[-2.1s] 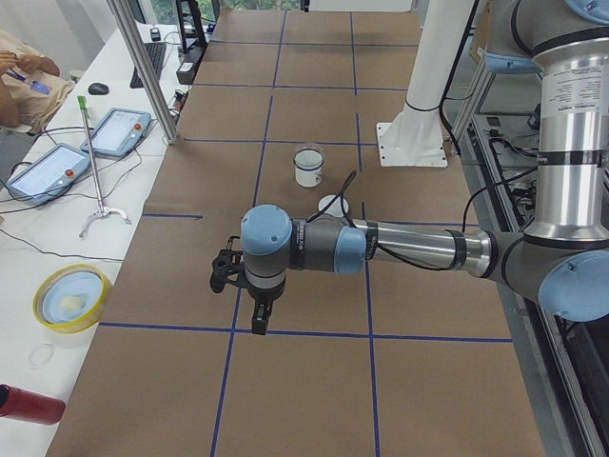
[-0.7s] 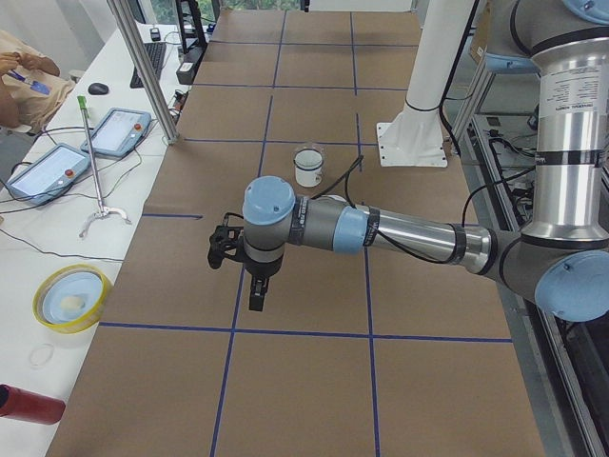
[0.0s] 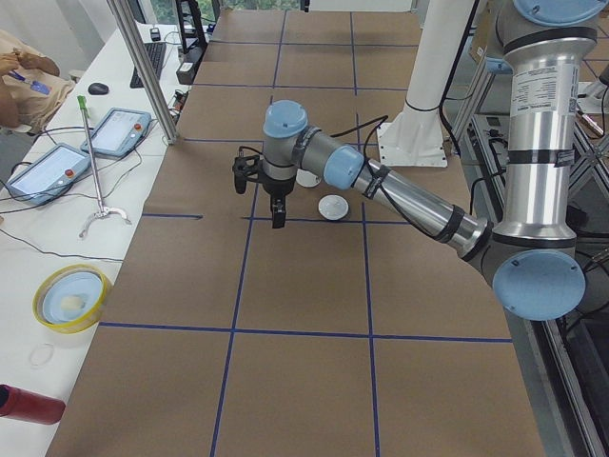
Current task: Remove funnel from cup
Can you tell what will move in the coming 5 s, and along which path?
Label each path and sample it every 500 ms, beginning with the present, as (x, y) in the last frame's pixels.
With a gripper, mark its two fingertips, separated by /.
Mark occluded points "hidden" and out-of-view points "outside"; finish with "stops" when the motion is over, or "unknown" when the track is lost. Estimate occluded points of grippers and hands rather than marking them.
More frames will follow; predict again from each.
clear glass funnel: hidden (308, 155) (308, 155) (308, 155) (308, 155) (308, 155) (307, 154) (300, 146) (292, 138) (281, 134) (245, 149)
robot's left gripper: (275, 228)/(274, 200) (289, 174)/(282, 153) (303, 149)/(295, 132) (305, 144)/(299, 127) (308, 152)/(302, 137) (310, 151)/(305, 140) (310, 150)/(308, 143) (308, 144)/(308, 143) (301, 127)/(300, 126) (274, 122)/(273, 121) (234, 134)/(234, 133)

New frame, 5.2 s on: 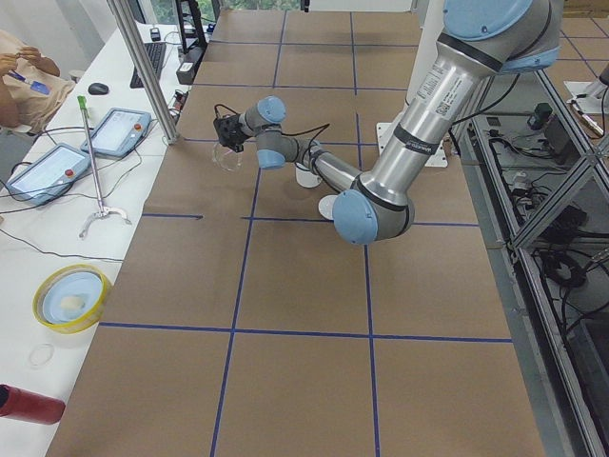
clear glass funnel: (227, 156) (230, 165) (232, 174) (233, 178) stops
robot's left gripper: (223, 142)/(223, 141) (225, 157)/(224, 156) (229, 163)/(228, 162) (229, 167)/(228, 166) (232, 173)/(226, 158) (252, 169)/(242, 148) (288, 180)/(278, 160) (323, 201)/(312, 182) (338, 205)/(327, 190) (339, 207)/(329, 192) (339, 207)/(330, 194)

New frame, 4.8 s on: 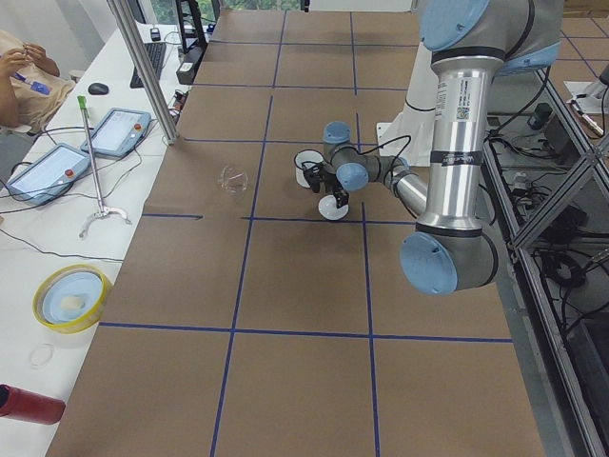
round white lid: (333, 207) (330, 197) (326, 188) (318, 174) (308, 160) stops
robot's left gripper: (339, 208)/(329, 193) (336, 205)/(332, 198) (333, 191)/(328, 184) (317, 156)/(312, 150) (310, 150)/(305, 144) (309, 152)/(304, 147) (311, 154)/(306, 148) stops

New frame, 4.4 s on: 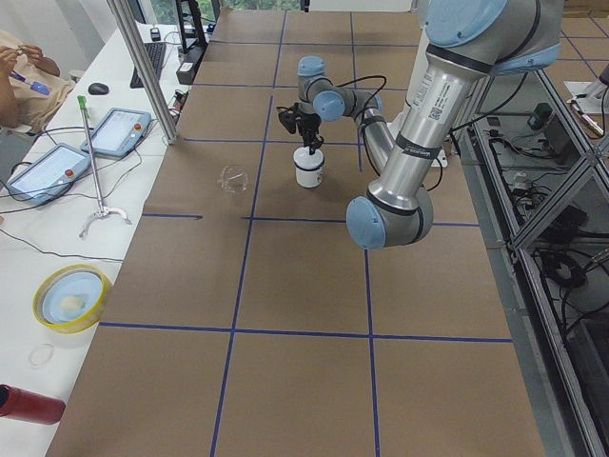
robot's left gripper: (312, 155)/(307, 149) (313, 156)/(308, 151) (314, 156)/(309, 150) (314, 156)/(309, 150) (317, 158)/(307, 145) (309, 165)/(302, 148) (279, 194)/(278, 172) (264, 289)/(273, 259) (282, 363)/(290, 323) (283, 351)/(285, 312) (284, 343)/(285, 306)

